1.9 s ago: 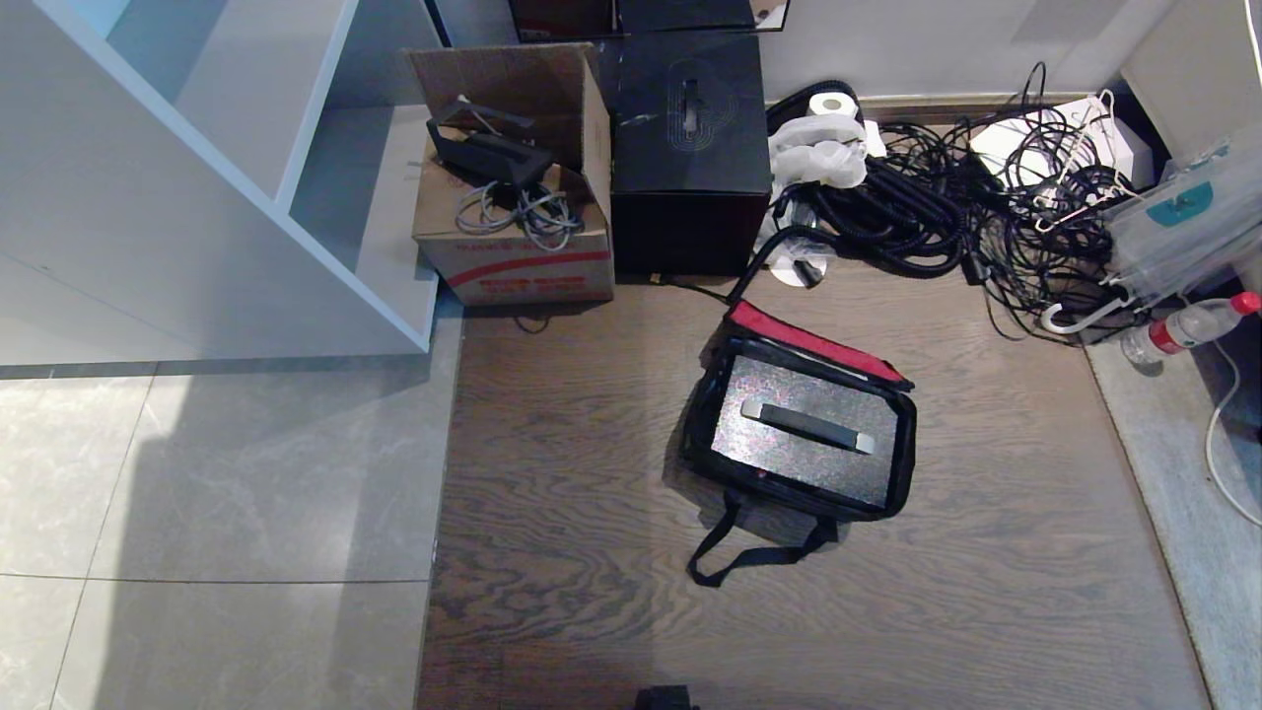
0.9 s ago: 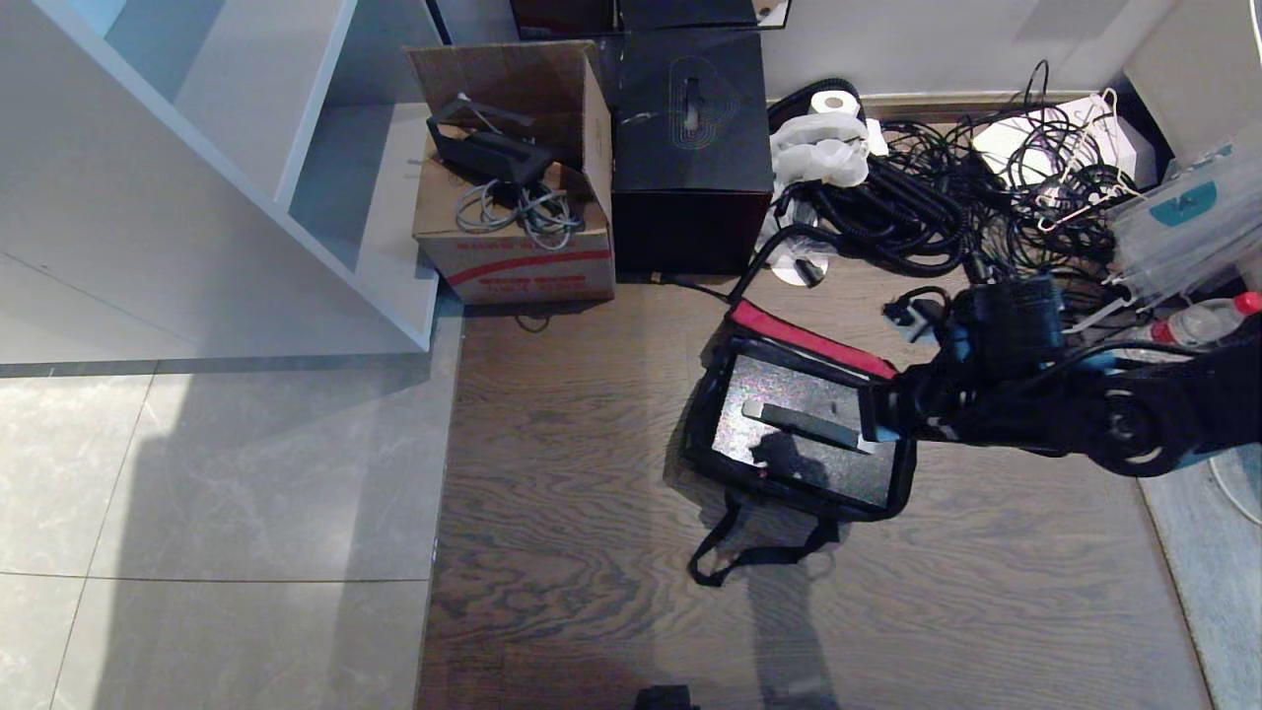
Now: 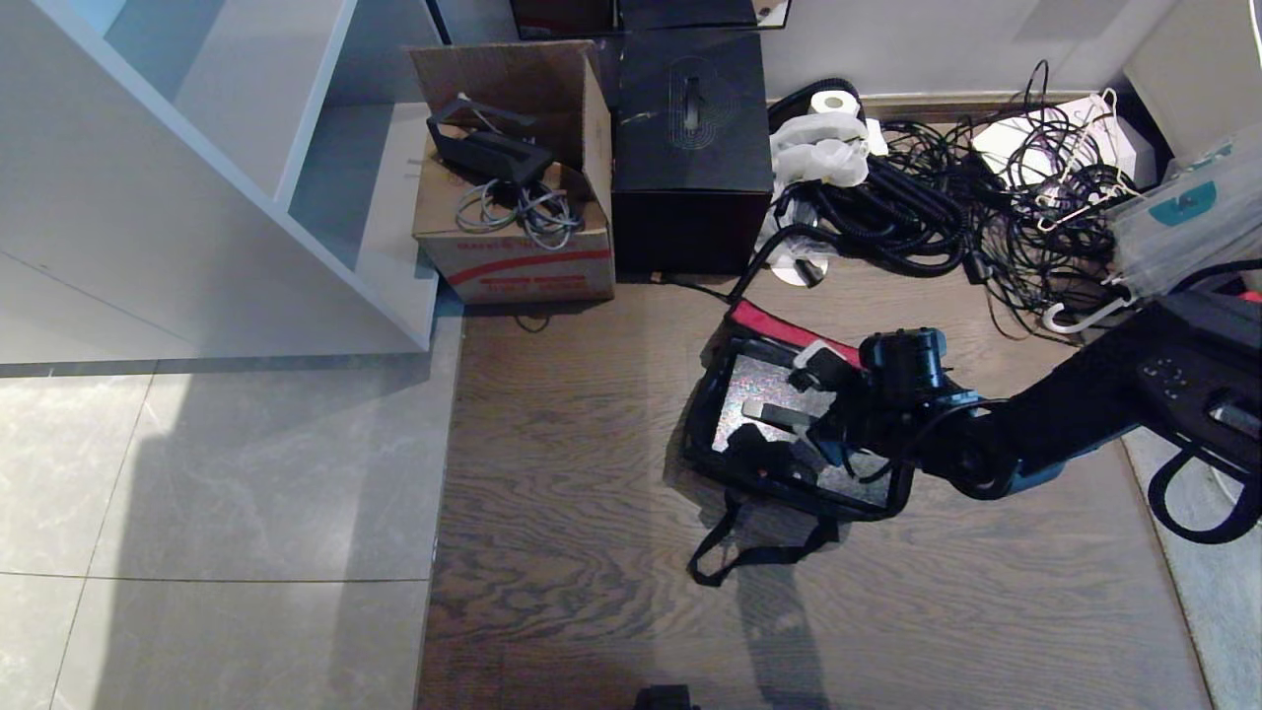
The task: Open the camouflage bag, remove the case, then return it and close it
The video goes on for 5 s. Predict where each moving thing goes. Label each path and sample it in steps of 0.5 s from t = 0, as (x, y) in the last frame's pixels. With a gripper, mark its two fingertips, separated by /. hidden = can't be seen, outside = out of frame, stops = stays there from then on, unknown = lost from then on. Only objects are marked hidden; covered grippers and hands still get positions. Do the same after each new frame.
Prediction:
black bag with red flap: (799, 424) (799, 424) (799, 424) (801, 421) (804, 417) (809, 408) (812, 403) (814, 400) (816, 396) (818, 400) (793, 427)
black hard case with handle: (805, 430) (805, 430) (805, 430) (808, 424) (812, 417) (819, 408) (823, 405) (825, 402) (828, 400) (830, 403) (800, 437)
robot's right gripper: (800, 437)/(838, 398) (821, 422)/(845, 362) (809, 451)/(830, 386) (800, 458)/(825, 395) (827, 411)/(863, 354) (829, 404)/(872, 352) (822, 416)/(865, 370) (849, 394)/(885, 344) (855, 401)/(876, 374) (858, 398)/(861, 395) (836, 443)/(838, 440)

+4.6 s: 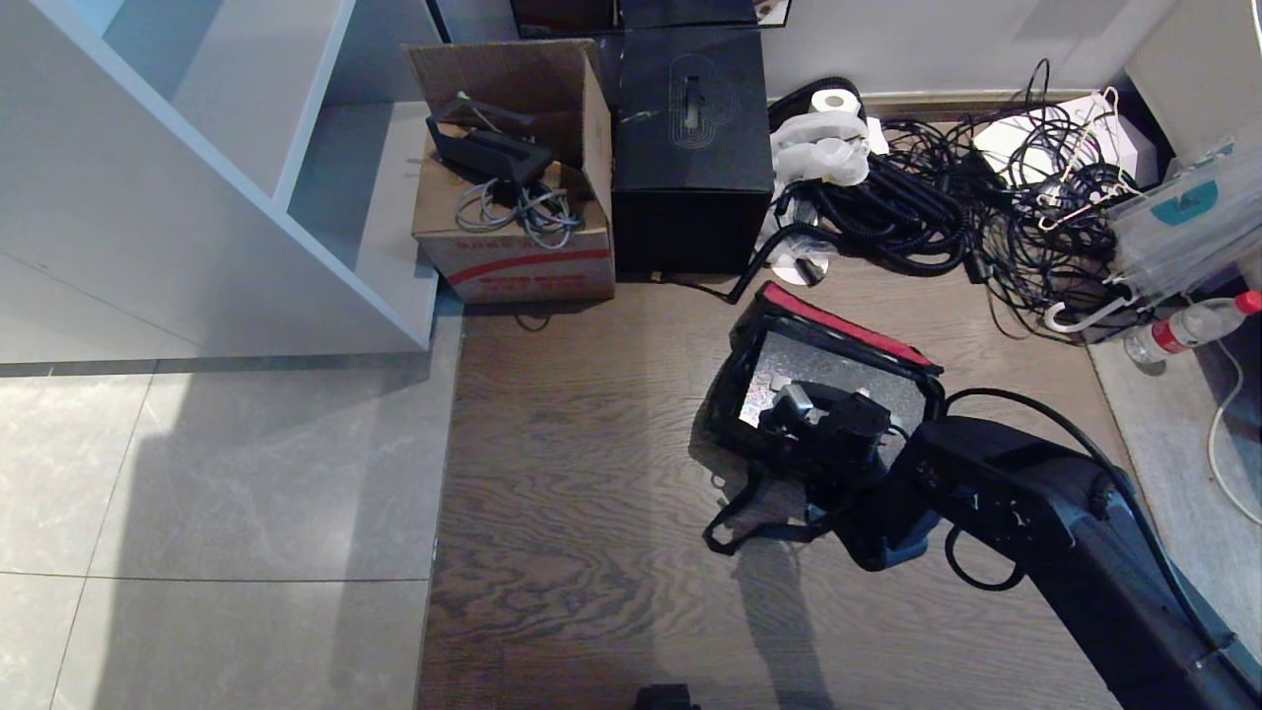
black bag with red flap: (818, 400) (787, 433) (781, 441) (779, 442) (783, 434) (789, 426) (800, 423) (813, 421) (822, 420) stops
black hard case with handle: (830, 404) (792, 445) (785, 455) (783, 454) (792, 441) (803, 428) (816, 425) (828, 423) (837, 423) (840, 426) (842, 411)
robot's right gripper: (857, 403)/(860, 400) (830, 446)/(833, 443) (817, 467)/(838, 440) (778, 470)/(806, 428) (800, 428)/(833, 383) (813, 420)/(850, 377) (842, 431)/(880, 390) (850, 433)/(887, 393) (869, 421)/(876, 414) (870, 420)/(874, 417) (885, 377)/(890, 374)

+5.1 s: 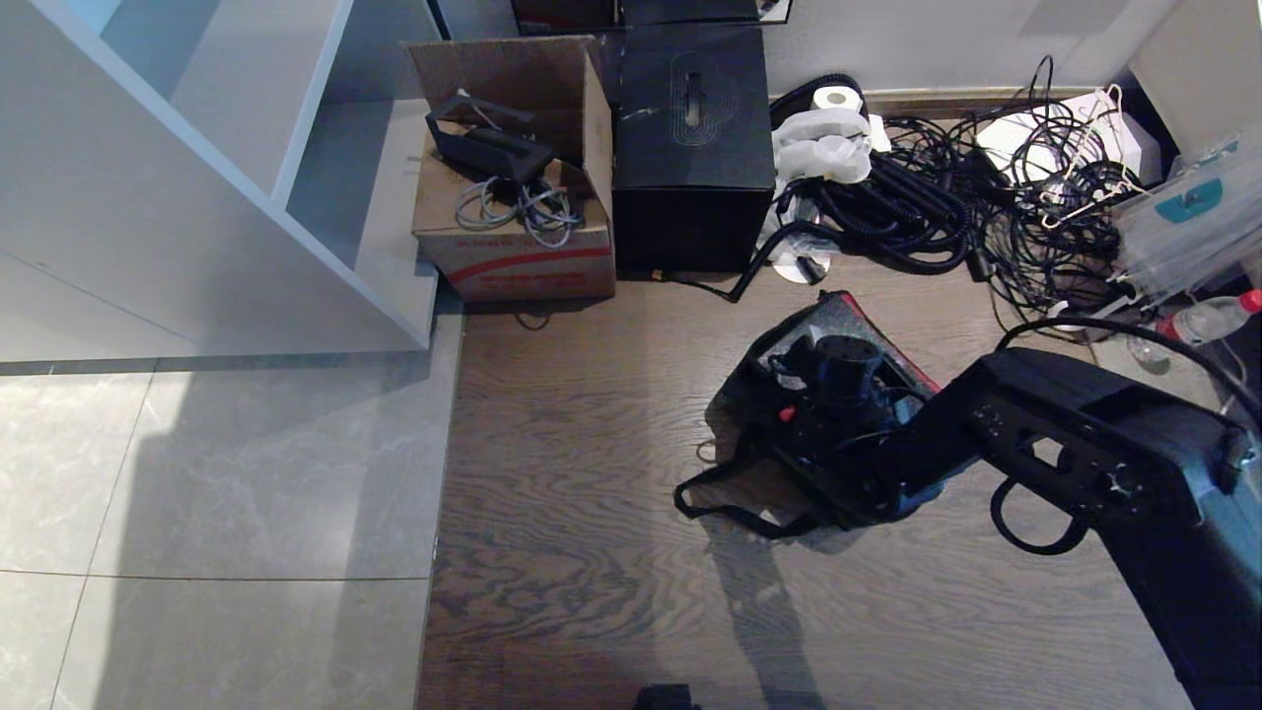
black bag with red flap: (824, 416) (829, 412) (830, 412) (830, 412) (830, 412) (830, 411) (802, 419) (767, 430) (741, 438) stops
black hard case with handle: (842, 406) (864, 387) (899, 362) (961, 344) (1021, 357) (1018, 385) (991, 402) (957, 416) (931, 428) (924, 434) (918, 441)
robot's right gripper: (892, 364)/(897, 360) (919, 331)/(925, 327) (966, 294)/(973, 289) (1050, 275)/(1058, 269) (1119, 288)/(1128, 283) (1102, 331)/(1108, 328) (1026, 370)/(1032, 366) (969, 397)/(975, 393) (980, 394)/(985, 391) (960, 430)/(991, 410) (923, 486)/(967, 447)

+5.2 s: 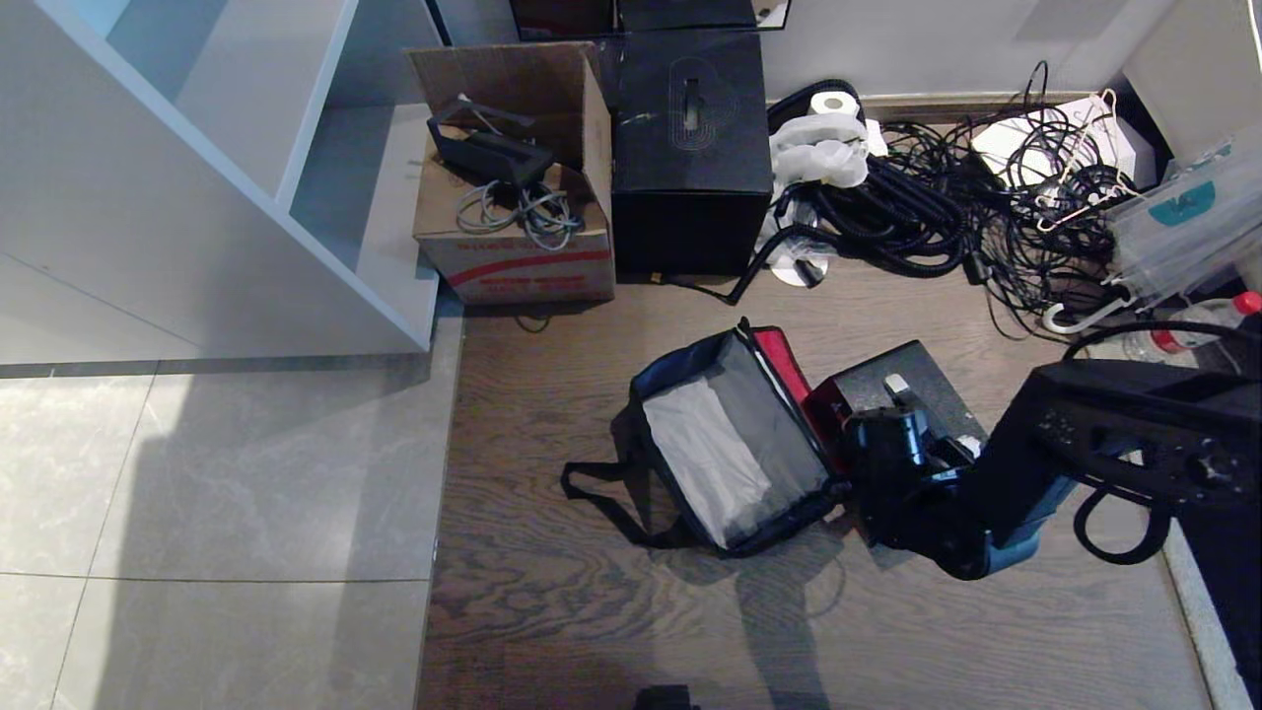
robot's right gripper: (924, 483)/(972, 442) (1051, 455)/(1053, 454) (1250, 602)/(1254, 601) outside outside outside stops

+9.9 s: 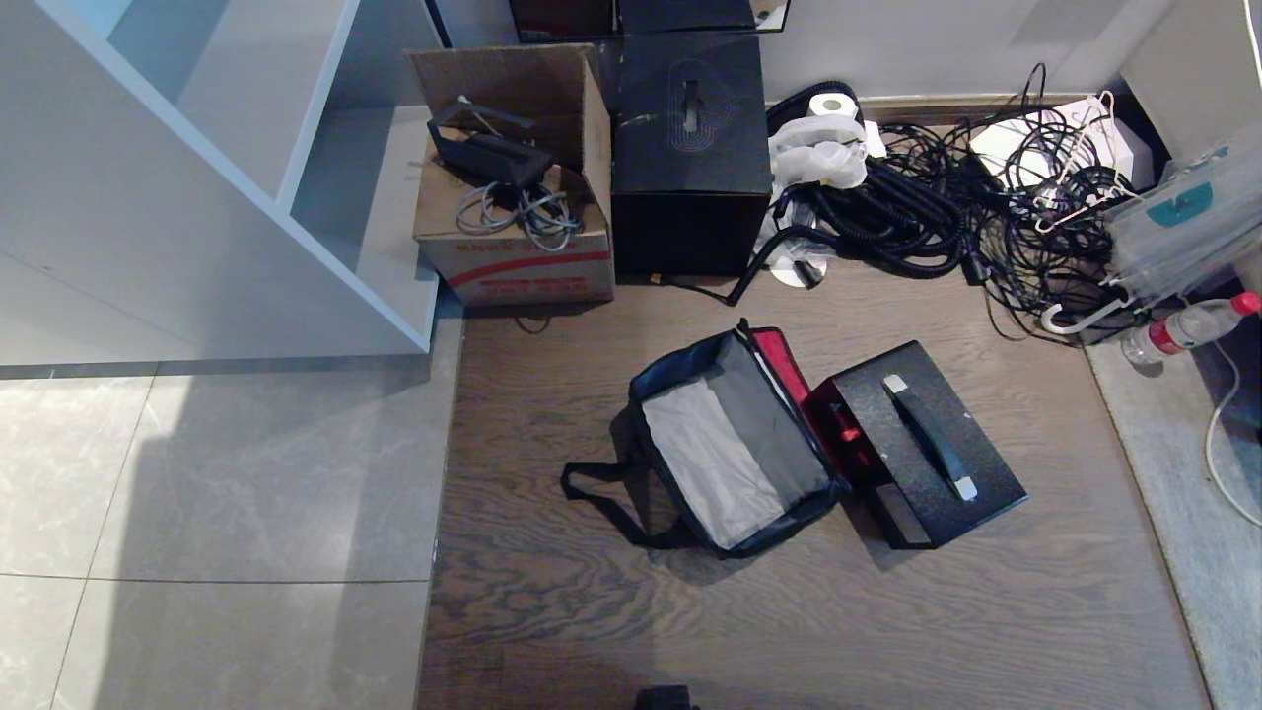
robot's right gripper: outside outside outside outside outside outside outside (1163, 564)/(1166, 565) (989, 428)/(991, 428) (919, 400)/(933, 402) (884, 403)/(931, 394)

